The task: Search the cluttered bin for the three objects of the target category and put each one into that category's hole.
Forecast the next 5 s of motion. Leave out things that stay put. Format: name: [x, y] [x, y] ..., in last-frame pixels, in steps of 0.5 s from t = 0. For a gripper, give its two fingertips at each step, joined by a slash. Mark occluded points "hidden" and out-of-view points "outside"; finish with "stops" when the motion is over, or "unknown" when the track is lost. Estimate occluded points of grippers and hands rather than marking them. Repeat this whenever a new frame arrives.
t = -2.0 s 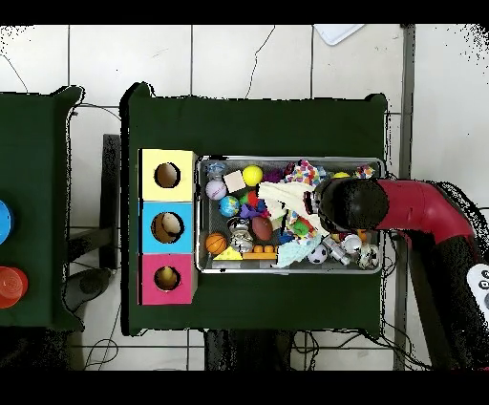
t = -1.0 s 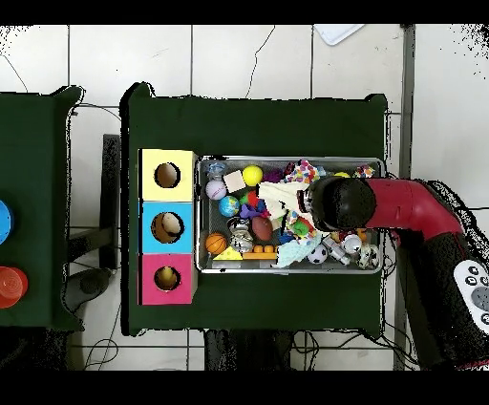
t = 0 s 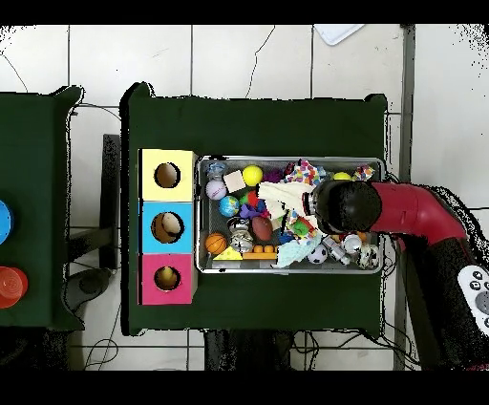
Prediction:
cream cloth: [294, 205] [294, 205] [294, 205] [287, 205] [290, 205] [292, 206] [294, 203] [299, 195] [280, 189] [243, 191] [218, 201]
polka-dot cloth: [305, 179] [305, 179] [305, 179] [303, 181] [303, 192] [303, 194] [309, 190] [313, 190] [295, 188] [258, 190] [231, 195]
gripper: [312, 200]/[328, 197] [311, 196]/[327, 193] [301, 192]/[316, 190] [289, 194]/[304, 192] [297, 196]/[304, 195] [304, 196]/[304, 196] [311, 195]/[311, 195] [323, 195]/[323, 195] [308, 185]/[308, 185] [267, 190]/[267, 190] [229, 201]/[236, 200]

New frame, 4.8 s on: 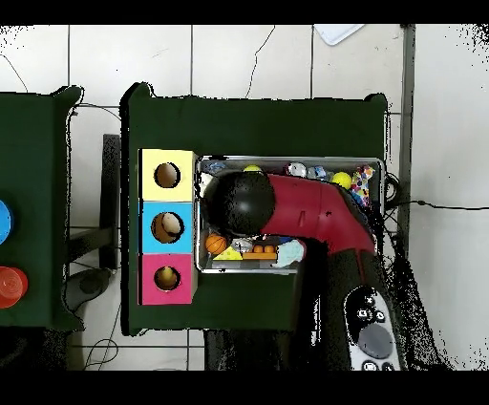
cream cloth: [221, 196] [214, 208] [225, 212] stops
polka-dot cloth: [235, 192] [225, 199] [233, 198] stops
polka-dot cloth: hidden hidden hidden hidden [306, 219] [306, 219] [304, 219] [299, 219] [286, 219] stops
multicoloured fuzzy toy: hidden hidden hidden hidden [309, 216] [309, 216] [308, 216] [304, 215] [290, 211] [290, 207] [289, 203]
gripper: [244, 196]/[244, 196] [222, 204]/[240, 204] [232, 206]/[250, 207] [274, 212]/[292, 214] [325, 223]/[341, 228] [337, 226]/[352, 230] [328, 224]/[342, 227] [316, 225]/[330, 227] [299, 218]/[314, 219] [306, 215]/[306, 215] [306, 210]/[306, 210]

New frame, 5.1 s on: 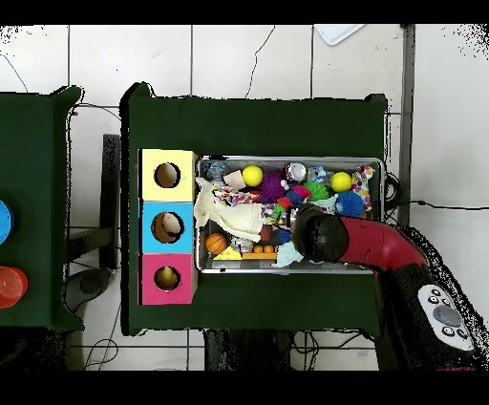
polka-dot cloth: [283, 219] [267, 227] [246, 224] hidden hidden hidden [275, 233] stops
gripper: [305, 211]/[305, 211] [286, 219]/[286, 219] [261, 210]/[261, 210] [252, 210]/[263, 211] [251, 211]/[269, 212] [263, 212]/[280, 213] [325, 226]/[341, 230] [342, 230]/[357, 235] [328, 223]/[343, 226] [319, 217]/[333, 219] [319, 215]/[333, 216]

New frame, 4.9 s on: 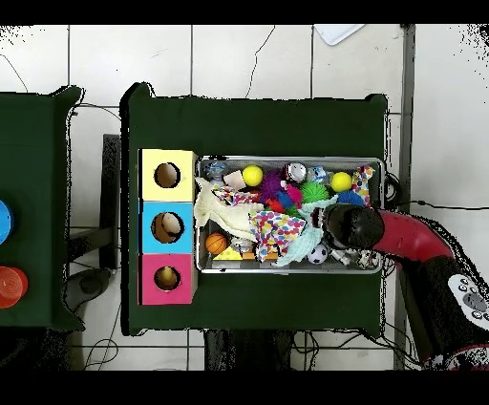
polka-dot cloth: [275, 233] [275, 233] [275, 233] [274, 233] [270, 234] [267, 235] [266, 235] [264, 239] [259, 244] stops
light blue cloth: [306, 230] [310, 230] [312, 230] [307, 231] [289, 226] [267, 218] [264, 221] [260, 226] [247, 230] [241, 229] [244, 227]
gripper: [319, 215]/[333, 216] [320, 211]/[334, 212] [325, 206]/[325, 206] [320, 207]/[320, 207] [289, 203]/[289, 203] [260, 198]/[260, 198] [262, 208]/[262, 208] [259, 218]/[259, 218] [241, 221]/[241, 221] [234, 222]/[238, 222] [235, 221]/[251, 223]

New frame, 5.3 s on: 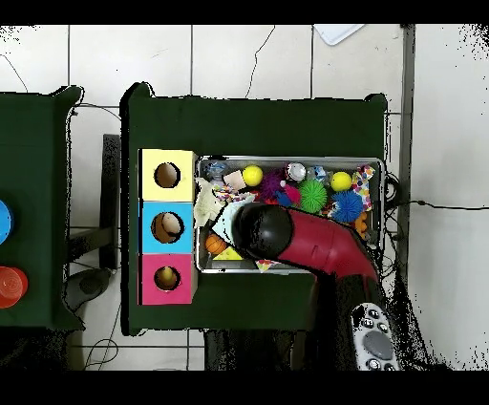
blue spiky ball: [348, 206] [348, 206] [348, 206] [348, 205] [348, 205] [352, 203] [354, 202] [354, 202] [337, 192] [318, 183] [324, 183]
gripper: [248, 220]/[264, 222] [310, 219]/[325, 224] [335, 224]/[350, 228] [325, 219]/[339, 221] [327, 213]/[340, 215] [339, 214]/[353, 215] [344, 212]/[347, 212] [344, 212]/[346, 213] [330, 209]/[333, 209] [305, 199]/[308, 199] [306, 201]/[309, 201]

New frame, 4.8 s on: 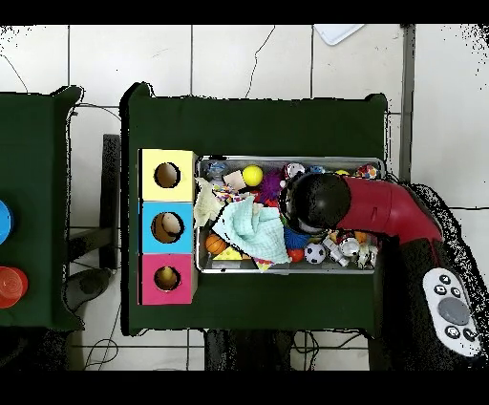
blue spiky ball: [316, 182] [337, 186] [336, 195] [310, 204] [318, 212] [338, 206] stops
gripper: [302, 201]/[305, 201] [332, 196]/[334, 197] [326, 208]/[328, 209] [295, 220]/[297, 220] [308, 227]/[311, 227] [310, 228]/[325, 230] [311, 226]/[326, 228] [316, 224]/[331, 227] [317, 225]/[331, 228] [309, 231]/[322, 234] [312, 231]/[322, 233]

